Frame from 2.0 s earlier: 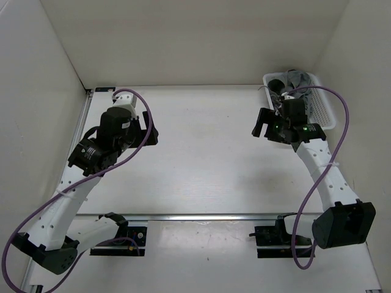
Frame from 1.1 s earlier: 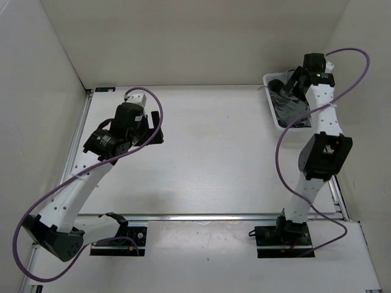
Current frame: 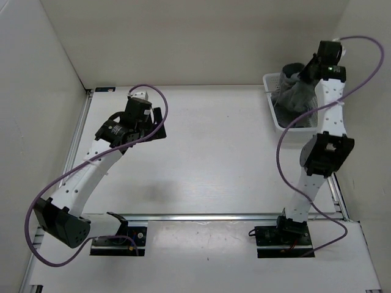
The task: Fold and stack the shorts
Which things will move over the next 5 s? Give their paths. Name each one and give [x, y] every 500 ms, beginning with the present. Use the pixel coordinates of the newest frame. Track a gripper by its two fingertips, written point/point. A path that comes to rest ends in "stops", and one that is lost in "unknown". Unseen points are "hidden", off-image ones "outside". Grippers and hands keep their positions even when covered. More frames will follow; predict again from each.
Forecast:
grey shorts: [294, 95] [248, 99] [208, 149] [193, 167] [193, 167] [193, 167] [193, 167] [192, 153] [188, 104] [186, 139] [186, 139]
robot's left gripper: [141, 135]/[162, 131] [114, 128]/[134, 118] [102, 136]/[121, 123] [123, 155]/[140, 143] [151, 160]/[169, 152] [163, 156]/[166, 155] [155, 158]/[167, 155] [161, 147]/[161, 147] [130, 84]/[130, 84] [158, 168]/[176, 162] [123, 145]/[134, 136]
robot's right gripper: [302, 78]/[302, 78] [240, 62]/[240, 62] [198, 146]/[216, 141] [236, 132]/[236, 132] [192, 159]/[210, 156] [194, 143]/[209, 144] [201, 145]/[201, 145] [202, 143]/[202, 143] [213, 71]/[213, 71] [245, 138]/[265, 140] [195, 152]/[207, 148]

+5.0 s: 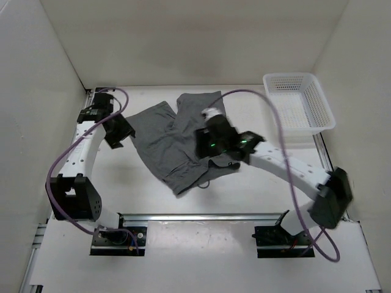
grey shorts: [186, 139] [186, 139] [202, 137] [204, 139] [204, 139] [205, 136] [197, 132] [195, 142] [192, 153] stops
robot's left gripper: [123, 145]/[134, 136] [110, 153]/[121, 141] [114, 153]/[125, 141] [137, 162]/[152, 151] [150, 156]/[150, 156] [143, 154]/[143, 154] [131, 133]/[131, 133] [128, 174]/[141, 164] [137, 130]/[148, 123] [147, 131]/[159, 125] [154, 128]/[154, 128]
robot's right gripper: [195, 152]/[207, 148] [178, 192]/[180, 191] [233, 183]/[234, 182] [228, 173]/[247, 179] [236, 179]/[246, 195] [235, 178]/[235, 178] [232, 121]/[232, 121] [232, 175]/[248, 184] [246, 130]/[254, 134] [242, 126]/[256, 128] [246, 132]/[246, 132]

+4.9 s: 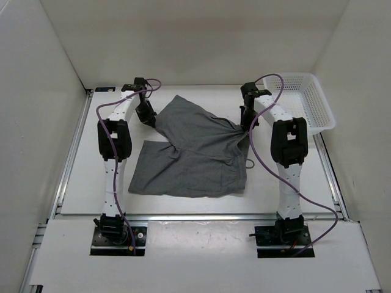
grey shorts: [192, 152] [191, 148] [189, 145] [189, 144] [189, 144] [189, 144] [189, 144] [190, 144] [193, 142] [200, 143] [200, 137]
robot's left gripper: [154, 127]/[154, 127] [140, 136]/[140, 136] [130, 135]/[144, 126] [127, 155]/[142, 145] [126, 158]/[142, 148] [137, 191]/[151, 180] [143, 205]/[156, 194] [152, 192]/[152, 192] [151, 185]/[151, 184] [144, 177]/[144, 177] [149, 129]/[149, 129]
robot's right gripper: [246, 132]/[246, 132] [240, 111]/[242, 111] [235, 107]/[238, 107] [227, 115]/[227, 115] [240, 130]/[240, 130] [243, 115]/[260, 120] [241, 168]/[258, 174] [239, 163]/[252, 172] [242, 165]/[242, 165] [252, 167]/[252, 167] [257, 152]/[257, 152]

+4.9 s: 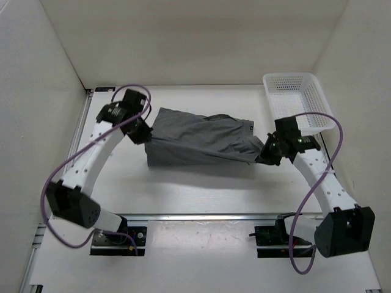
grey shorts: [201, 139] [197, 125] [199, 125] [200, 125] [193, 139] [186, 152] stops
robot's left gripper: [148, 140]/[148, 140] [151, 97]/[154, 95] [136, 111]/[150, 101] [140, 147]/[155, 138] [146, 143]/[146, 143] [130, 165]/[130, 165] [131, 166]/[131, 166] [130, 166]/[130, 166] [124, 170]/[135, 162] [124, 166]/[140, 156] [143, 161]/[143, 161]
robot's right gripper: [257, 160]/[257, 160] [243, 117]/[253, 123] [245, 124]/[258, 132] [242, 129]/[257, 137] [243, 140]/[243, 140] [231, 155]/[249, 158] [226, 131]/[226, 131] [228, 140]/[228, 140] [228, 125]/[240, 128] [234, 128]/[248, 130] [238, 133]/[251, 134]

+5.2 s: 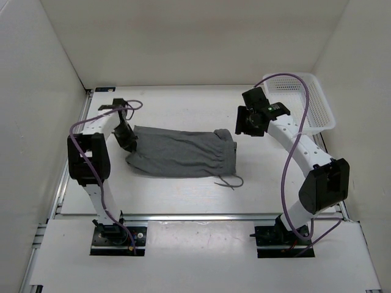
grey shorts: [183, 152] [184, 150] [199, 151] [199, 151] [199, 151] [199, 151] [199, 151] [199, 151] [200, 151] stops
robot's left gripper: [134, 152]/[135, 152] [157, 121]/[158, 121] [208, 148]/[227, 154] [160, 135]/[178, 132] [131, 144]/[147, 136] [127, 146]/[143, 139] [139, 157]/[157, 151] [160, 166]/[176, 163] [161, 165]/[175, 162] [180, 121]/[189, 119] [168, 139]/[180, 136]
robot's right gripper: [238, 133]/[251, 134] [245, 137]/[258, 139] [263, 150]/[276, 154] [219, 151]/[234, 149] [195, 148]/[202, 145] [214, 134]/[214, 134] [233, 129]/[242, 130] [210, 151]/[211, 151] [216, 155]/[217, 155] [237, 128]/[257, 130] [260, 144]/[283, 149]

